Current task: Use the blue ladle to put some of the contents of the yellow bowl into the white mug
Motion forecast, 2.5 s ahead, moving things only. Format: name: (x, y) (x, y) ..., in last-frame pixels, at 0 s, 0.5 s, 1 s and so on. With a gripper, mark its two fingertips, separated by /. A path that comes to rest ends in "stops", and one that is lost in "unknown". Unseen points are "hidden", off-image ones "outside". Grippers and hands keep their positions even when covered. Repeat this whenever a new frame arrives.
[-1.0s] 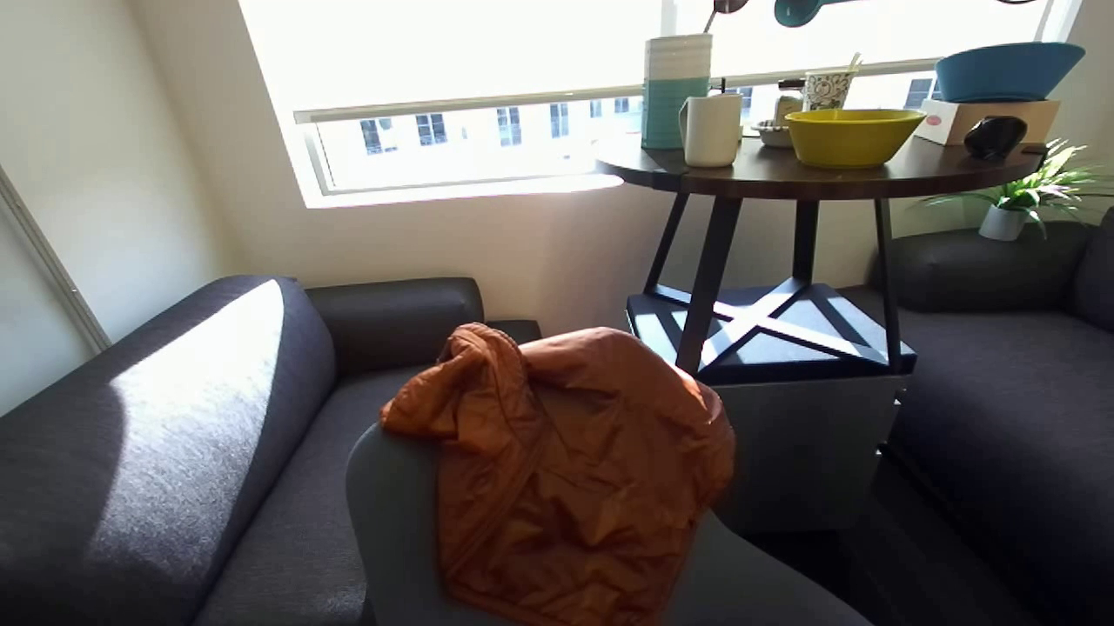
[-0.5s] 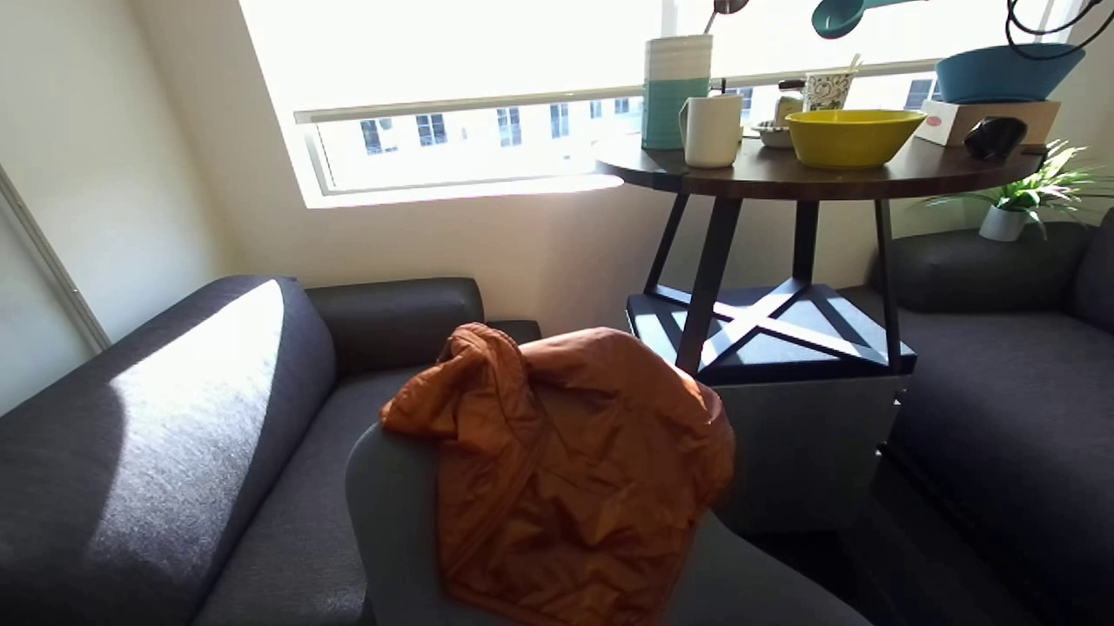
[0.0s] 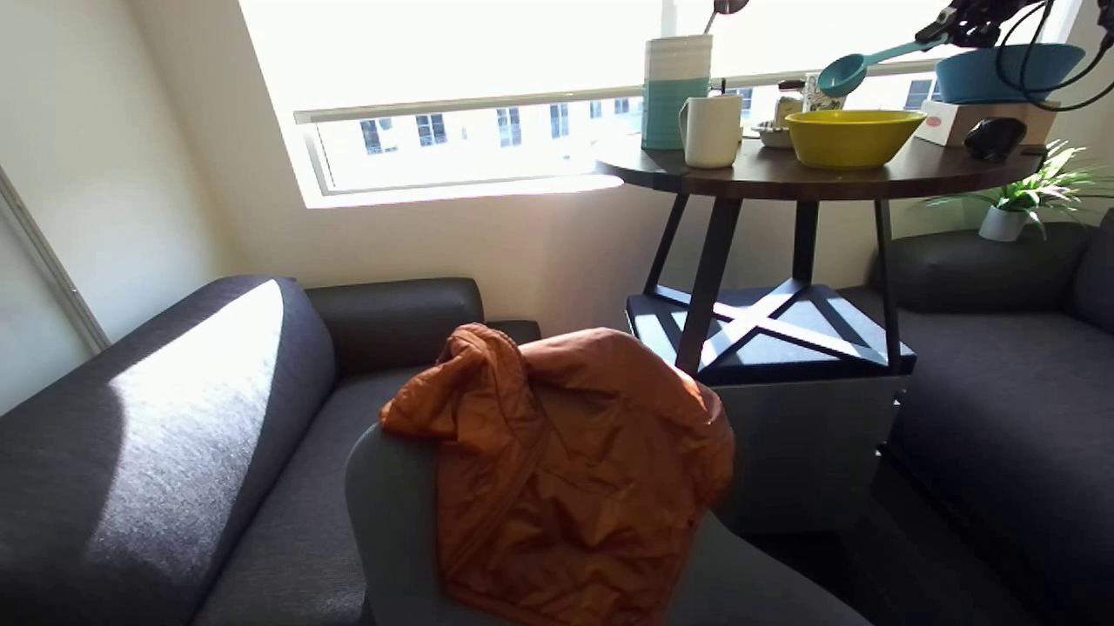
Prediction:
blue ladle: (869, 66) (877, 65) (903, 70) (903, 99) (900, 115) (900, 120)
gripper: (920, 52)/(920, 47) (929, 51)/(929, 45) (958, 53)/(958, 47) (949, 86)/(948, 80) (946, 105)/(941, 94) (959, 104)/(936, 74)

